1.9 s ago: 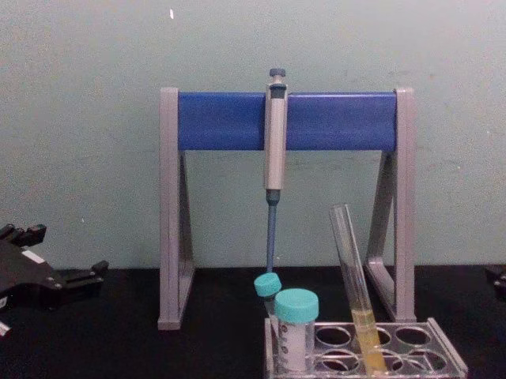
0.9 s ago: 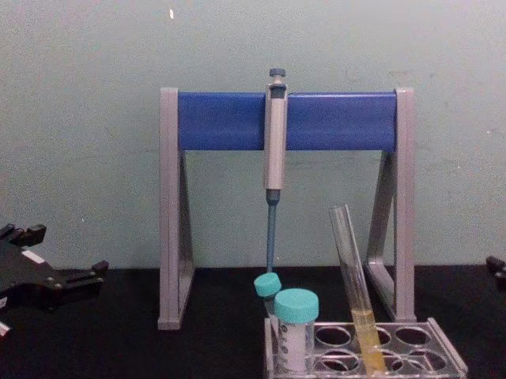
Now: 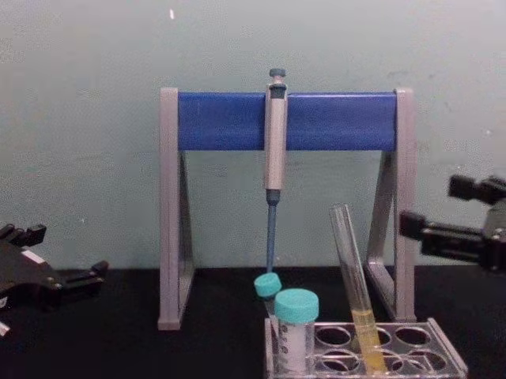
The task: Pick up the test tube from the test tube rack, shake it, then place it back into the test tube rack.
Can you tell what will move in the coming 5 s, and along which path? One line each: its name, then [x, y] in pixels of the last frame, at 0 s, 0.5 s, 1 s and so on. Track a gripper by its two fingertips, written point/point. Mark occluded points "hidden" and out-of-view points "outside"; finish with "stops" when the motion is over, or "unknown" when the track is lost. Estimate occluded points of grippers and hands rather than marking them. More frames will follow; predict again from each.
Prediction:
glass test tube with yellow liquid: [360, 301] [360, 301] [360, 301] [360, 301] [360, 301] [360, 301] [360, 300] [361, 299] [364, 277] [392, 169] [412, 140]
robot's right gripper: [406, 220]/[454, 183] [353, 250]/[397, 216] [333, 265]/[376, 233] [326, 270]/[368, 238] [327, 269]/[370, 237] [329, 266]/[368, 238] [340, 258]/[358, 244] [346, 255]/[356, 248] [350, 240]/[359, 233] [394, 119]/[403, 116] [418, 91]/[428, 89]

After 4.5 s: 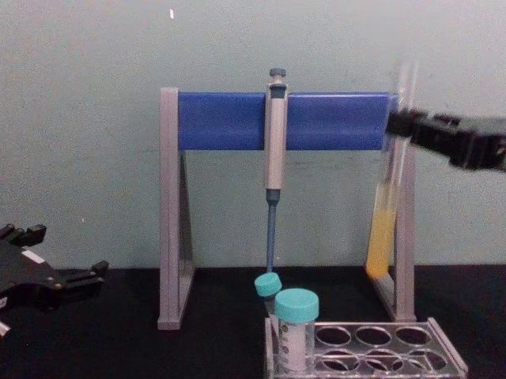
glass test tube with yellow liquid: [392, 169] [412, 140] [435, 150] [458, 161] [470, 168] [436, 159] [426, 160] [465, 169] [426, 156] [421, 163] [460, 182]
robot's right gripper: [394, 119]/[403, 116] [418, 91]/[428, 89] [407, 86]/[416, 84] [461, 102]/[464, 98] [472, 116]/[481, 110] [419, 87]/[429, 82] [431, 106]/[436, 102] [483, 130]/[489, 123] [423, 108]/[433, 102] [395, 113]/[402, 108] [463, 144]/[470, 137]

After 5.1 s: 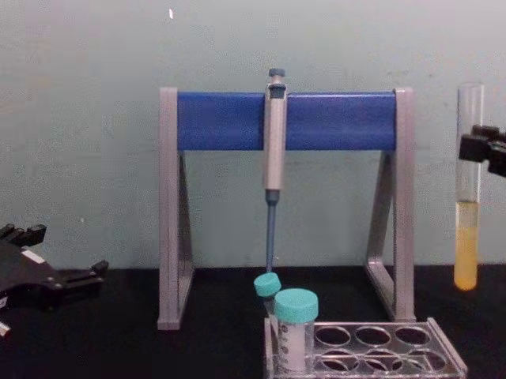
glass test tube with yellow liquid: [468, 186] [417, 158] [421, 151] [462, 159] [438, 155] [406, 151] [402, 157] [395, 195] [385, 228] [378, 256] [373, 280]
robot's right gripper: [464, 143]/[472, 136] [419, 106]/[429, 103] [423, 105]/[427, 103] [477, 121]/[483, 117] [432, 87]/[440, 84] [412, 99]/[418, 96] [407, 105]/[414, 101] [399, 147]/[406, 142] [385, 183]/[392, 177] [376, 210]/[383, 204] [369, 235]/[376, 228]

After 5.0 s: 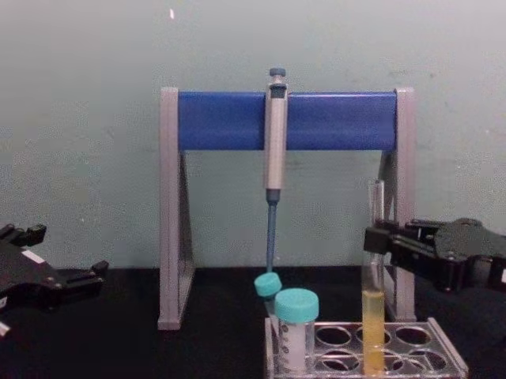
glass test tube with yellow liquid: [373, 280] [371, 292] [369, 299] [369, 301] [369, 302] [367, 301] [363, 300] stops
robot's right gripper: [369, 235]/[376, 228] [365, 248]/[372, 240] [364, 256]/[371, 248] [364, 259]/[371, 251] [364, 258]/[371, 251] [360, 261]/[372, 248] [351, 269]/[378, 240] [350, 272]/[381, 238] [372, 211]/[408, 188] [454, 213]/outside [465, 290]/outside

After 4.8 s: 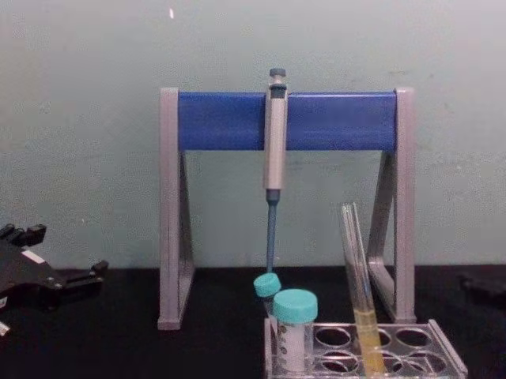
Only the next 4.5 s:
robot's right gripper: [465, 276]/outside [466, 288]/outside stops

